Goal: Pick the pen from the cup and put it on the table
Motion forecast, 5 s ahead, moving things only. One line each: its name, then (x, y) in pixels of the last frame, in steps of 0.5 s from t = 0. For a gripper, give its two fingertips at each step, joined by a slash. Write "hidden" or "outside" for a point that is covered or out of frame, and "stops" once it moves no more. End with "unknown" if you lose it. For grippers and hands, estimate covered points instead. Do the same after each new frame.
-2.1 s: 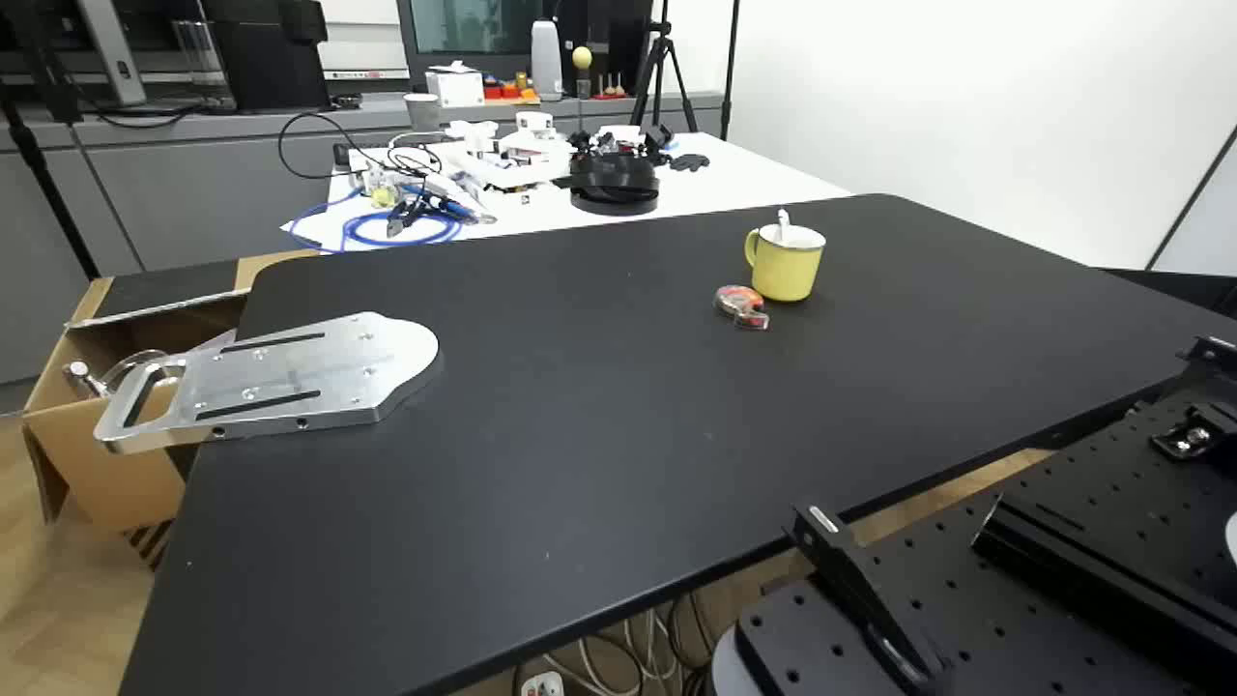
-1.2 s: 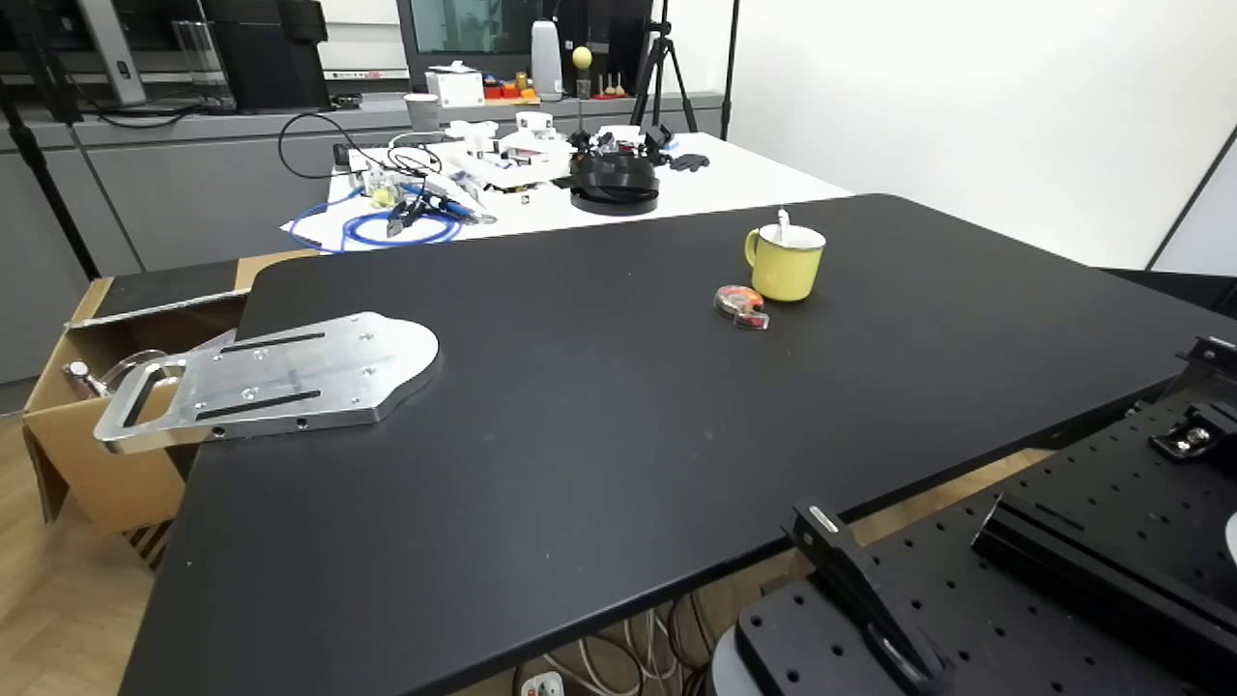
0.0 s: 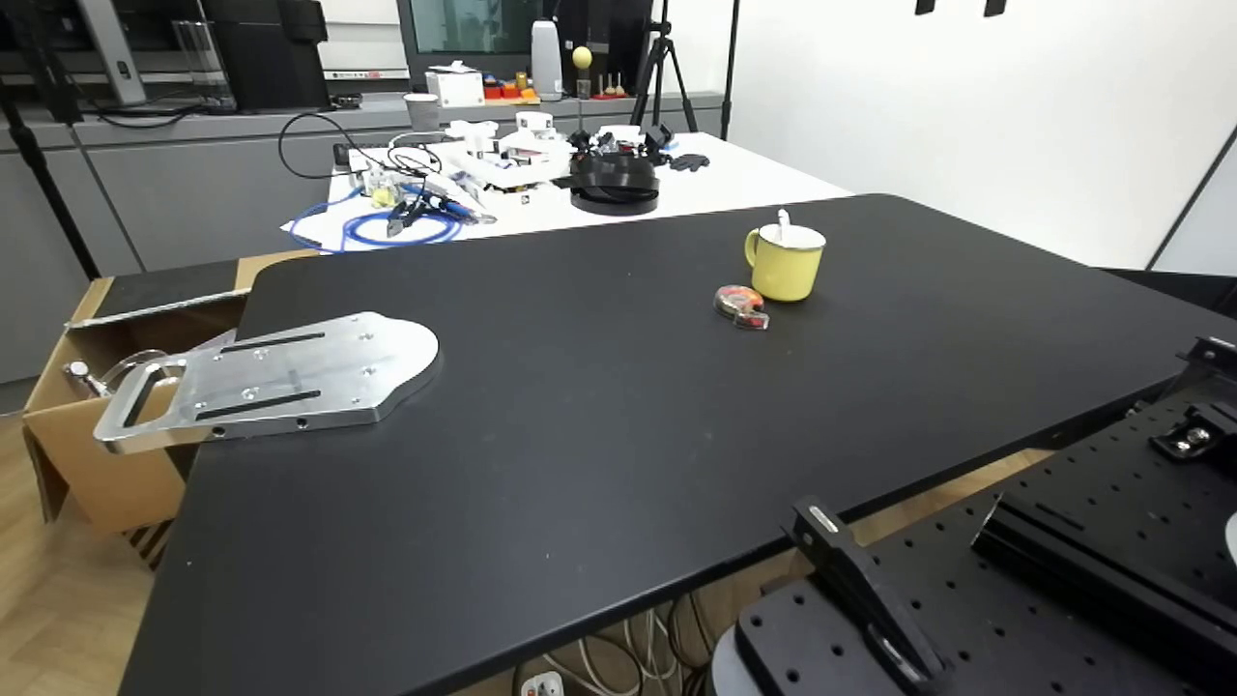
gripper: (989, 17)/(926, 15) (914, 64)/(846, 67) (842, 107)/(778, 107) (827, 152)/(768, 152) (830, 172)/(771, 175) (836, 183)/(776, 189) (837, 192)/(777, 199) (836, 202)/(776, 209) (830, 206)/(776, 212) (813, 216)/(791, 219) (806, 217)/(800, 218)

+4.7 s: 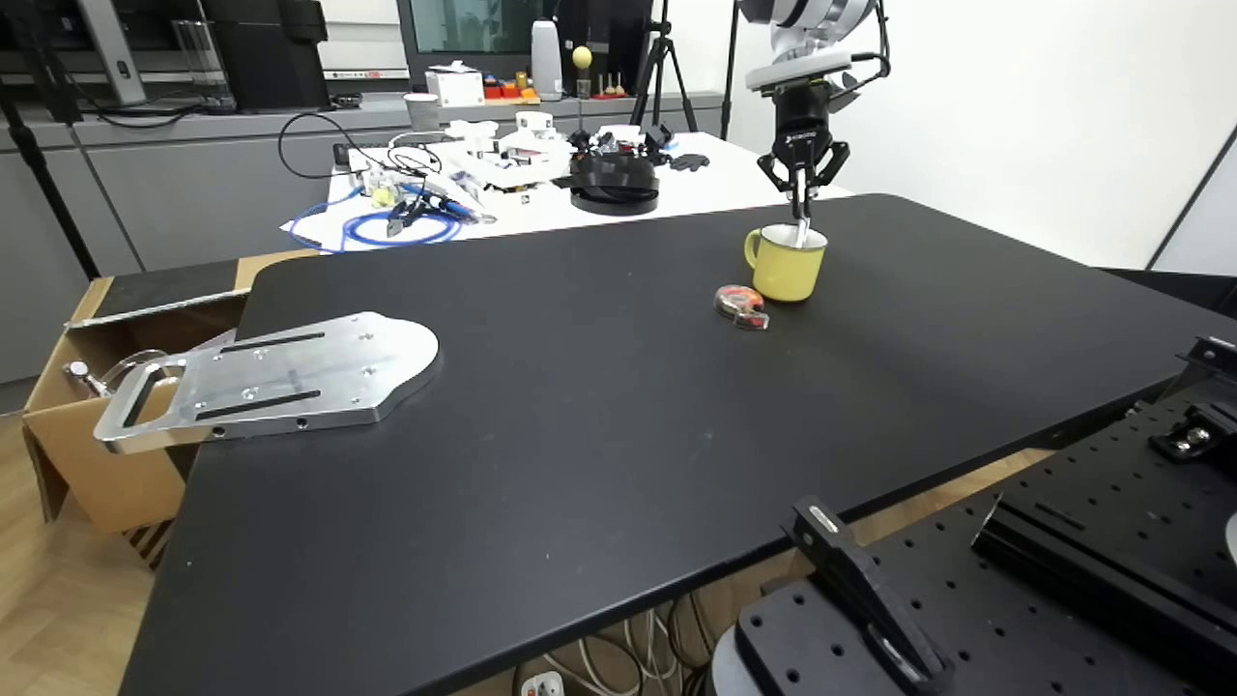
white pen with black grip: (796, 249) (802, 248) (802, 228) (802, 197) (826, 173) (874, 167) (907, 206) (934, 247) (925, 270) (913, 282) (910, 284)
gripper: (806, 218)/(798, 219) (809, 217)/(803, 218) (807, 198)/(801, 199) (807, 164)/(801, 165) (833, 134)/(826, 135) (886, 130)/(880, 130) (931, 171)/(924, 171) (947, 217)/(941, 217) (940, 247)/(934, 246) (932, 245)/(915, 244) (925, 229)/(883, 223)

